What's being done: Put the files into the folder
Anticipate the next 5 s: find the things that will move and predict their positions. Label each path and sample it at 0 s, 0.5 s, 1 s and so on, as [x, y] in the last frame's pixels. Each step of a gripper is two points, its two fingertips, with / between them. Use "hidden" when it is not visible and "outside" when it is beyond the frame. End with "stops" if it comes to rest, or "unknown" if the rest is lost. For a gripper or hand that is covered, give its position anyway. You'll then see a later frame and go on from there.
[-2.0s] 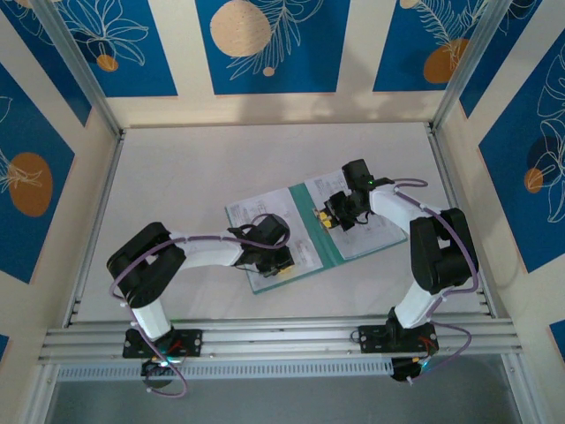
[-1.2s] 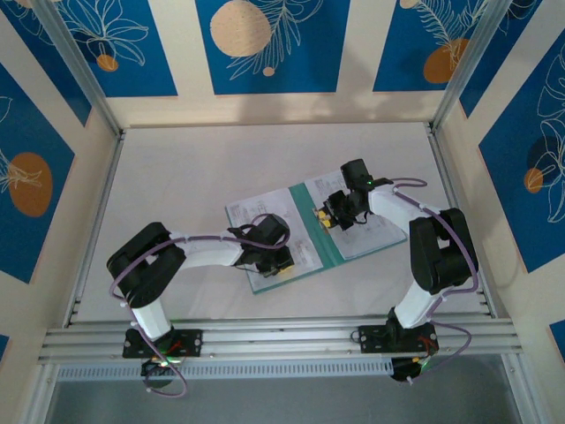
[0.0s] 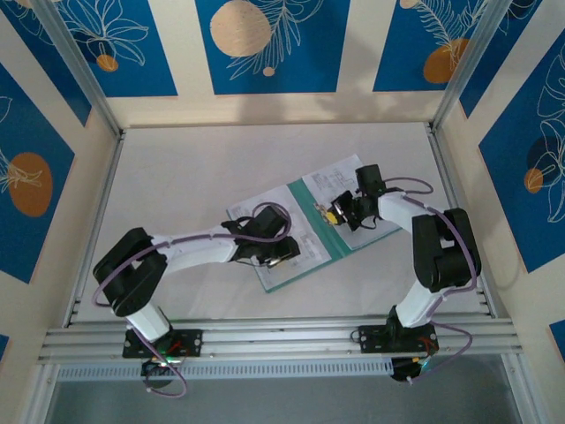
green folder: [313, 221] [315, 222] [311, 221] [307, 221] [304, 220] [301, 219] [298, 218] [295, 217] [295, 217] stops
printed paper sheet: [352, 201] [352, 199] [348, 198] [345, 198] [342, 199] [339, 197] [336, 196] [334, 196] [334, 196] [333, 196] [329, 194]
robot's left gripper: [285, 258]/[295, 254] [295, 258]/[303, 254] [293, 262]/[299, 259] [281, 264]/[286, 262] [277, 264]/[282, 261] [276, 264]/[281, 261] [272, 264]/[276, 262] [269, 262]/[273, 260] stops
robot's right gripper: [329, 216]/[330, 216] [334, 221]/[334, 221] [333, 221]/[334, 222] [327, 223]/[327, 223] [324, 222]/[324, 223] [321, 222]/[322, 222] [319, 221]/[320, 222] [319, 218]/[319, 219] [318, 219]/[319, 220] [318, 220]/[318, 221] [314, 220]/[314, 220]

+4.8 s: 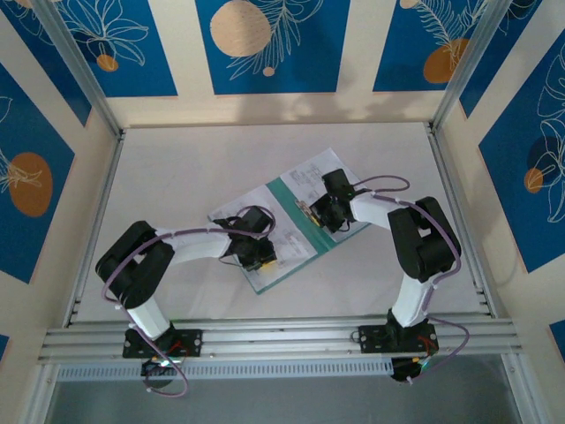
green folder: [292, 217] [289, 217] [289, 217] [289, 217] [289, 217] [289, 217] [289, 217] [292, 222] [296, 227] stops
printed paper sheet: [331, 195] [327, 193] [327, 193] [327, 193] [327, 193] [327, 193] [327, 193] [332, 203] [337, 212] [340, 219] [337, 217]
robot's left gripper: [267, 263]/[271, 261] [267, 263]/[270, 261] [267, 263]/[270, 261] [267, 263]/[270, 261] [266, 262]/[271, 260] [256, 257]/[261, 255] [238, 260]/[243, 257] stops
robot's right gripper: [316, 220]/[316, 220] [313, 220]/[313, 221] [313, 221]/[314, 221] [312, 220]/[315, 222] [312, 221]/[314, 222] [313, 221]/[314, 221] [313, 221]/[313, 222] [314, 223]/[314, 223] [318, 239]/[319, 239] [310, 235]/[311, 235] [312, 221]/[316, 223]

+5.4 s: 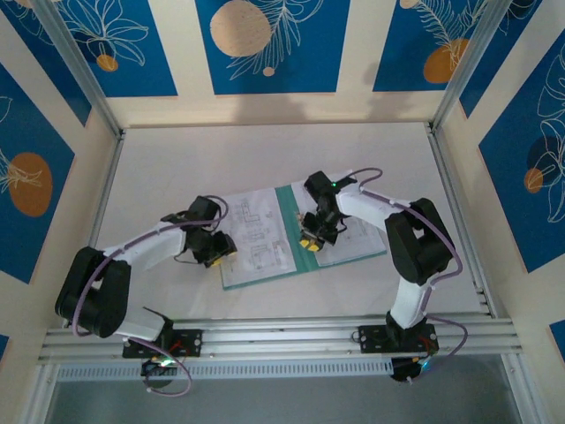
robot's left gripper: [221, 259]/[232, 253] [219, 262]/[232, 254] [217, 264]/[231, 256] [217, 266]/[232, 260] [220, 267]/[235, 262] [219, 277]/[235, 271] [225, 289]/[240, 282] stops
robot's right gripper: [305, 245]/[309, 247] [307, 258]/[308, 259] stops

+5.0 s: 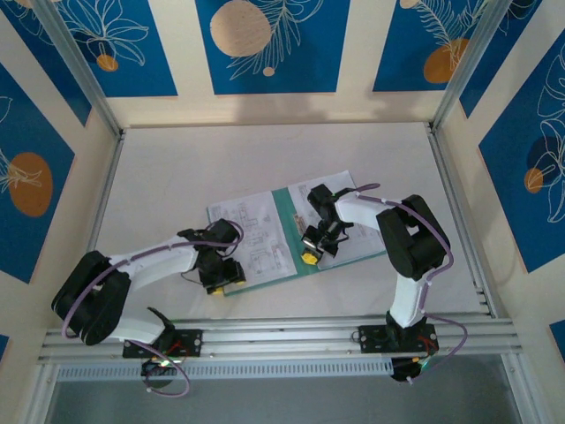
green folder: [292, 231] [297, 227] [306, 223] [313, 221] [314, 220] [321, 218] [326, 213] [323, 211] [305, 213] [285, 214] [285, 217]
printed paper sheet: [335, 218] [339, 221] [342, 225] [344, 227] [344, 227] [344, 226] [345, 222] [344, 219] [328, 220] [299, 222] [297, 227]
robot's left gripper: [224, 289]/[240, 283] [227, 279]/[242, 272] [235, 259]/[245, 254] [244, 251]/[249, 248] [245, 248]/[256, 242] [261, 237]/[270, 232] [283, 234]/[291, 230] [285, 231]/[286, 230] [254, 235]/[255, 235] [235, 235]/[236, 235] [237, 233]/[237, 233]
robot's right gripper: [307, 262]/[308, 262] [307, 262]/[307, 262] [306, 262]/[307, 263] [306, 263]/[306, 263] [305, 263]/[306, 263] [307, 261]/[307, 262] [308, 256]/[309, 256] [308, 251]/[309, 251] [320, 217]/[325, 222] [359, 225]/[365, 235] [355, 222]/[372, 248]

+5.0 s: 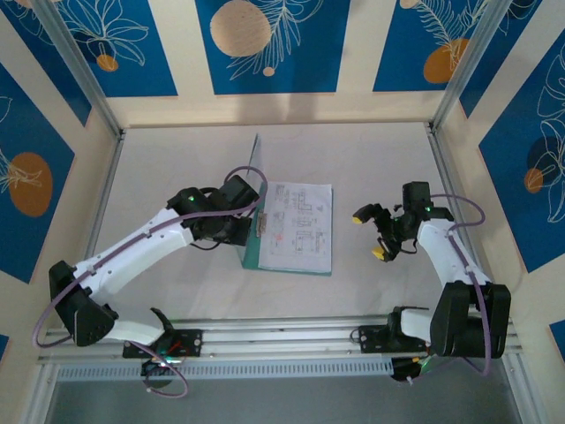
green folder: [285, 217] [287, 219] [290, 223] [290, 228] stops
robot's left gripper: [237, 233]/[237, 233] [244, 232]/[253, 233] [290, 235]/[303, 238] [320, 245]/[337, 249] [295, 226]/[324, 225] [221, 196]/[253, 191] [175, 210]/[210, 209] [163, 217]/[198, 215] [159, 221]/[194, 219] [161, 211]/[193, 210] [162, 208]/[193, 208]
robot's right gripper: [355, 222]/[372, 248] [352, 223]/[368, 246] [353, 226]/[368, 248] [357, 232]/[374, 254] [361, 227]/[382, 252] [382, 191]/[409, 211] [367, 205]/[395, 214] [364, 198]/[392, 201] [358, 200]/[386, 200] stops

